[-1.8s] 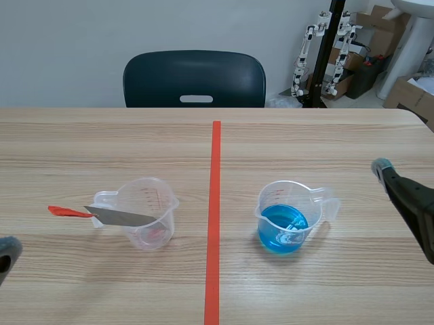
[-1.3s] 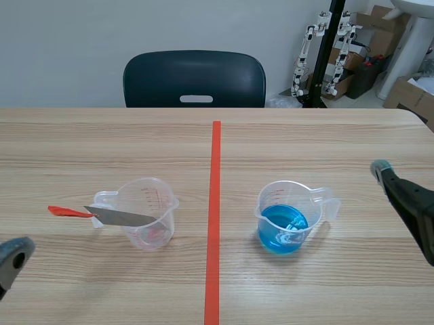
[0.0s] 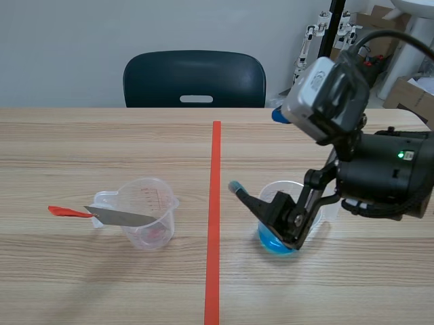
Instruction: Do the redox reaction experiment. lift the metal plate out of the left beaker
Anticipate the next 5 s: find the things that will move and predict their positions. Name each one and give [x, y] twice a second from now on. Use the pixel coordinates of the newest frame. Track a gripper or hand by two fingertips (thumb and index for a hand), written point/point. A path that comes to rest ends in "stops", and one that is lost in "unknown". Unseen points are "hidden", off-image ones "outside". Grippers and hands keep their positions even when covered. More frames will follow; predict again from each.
metal plate with red tag: [115, 216] [115, 216] [115, 216] [115, 216] [115, 216] [116, 213] [116, 211] [117, 207] [122, 198] [122, 201] [119, 212]
human hand: outside outside outside outside outside outside outside [332, 209]/[320, 192] [347, 214]/[328, 196] outside outside
robot's right gripper: [242, 180]/[282, 116] [189, 206]/[220, 135] [148, 231]/[174, 158] [128, 234]/[155, 164] [93, 241]/[123, 169] [106, 235]/[128, 185] [110, 217]/[124, 186] [114, 206]/[119, 196] [117, 196]/[118, 194] [121, 191]/[122, 189] [111, 220]/[131, 175]

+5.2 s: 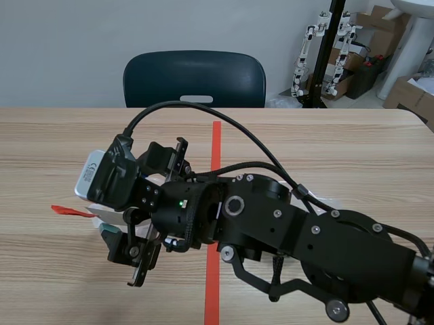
metal plate with red tag: [118, 216] [117, 216] hidden hidden [130, 196] [123, 176] [124, 141] [117, 127] [104, 97] [99, 92] [97, 95]
robot's right gripper: [108, 220]/[128, 174] [91, 228]/[110, 185] [102, 212]/[106, 202] [109, 199]/[110, 198] [127, 180]/[128, 179] [114, 162]/[115, 161] [118, 116]/[119, 116] [111, 96]/[113, 96] [89, 49]/[91, 48] [85, 38]/[86, 37] [80, 46]/[81, 46]

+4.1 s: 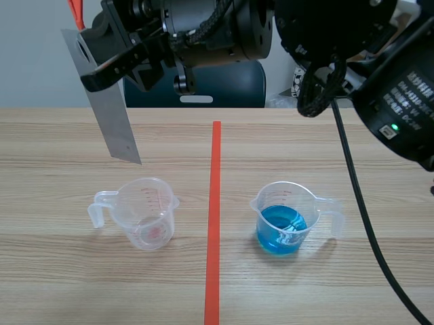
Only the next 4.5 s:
metal plate with red tag: [101, 89] [99, 93] [97, 96] stops
robot's right gripper: [89, 44]/[90, 43] [82, 38]/[83, 38] [82, 50]/[83, 49] stops

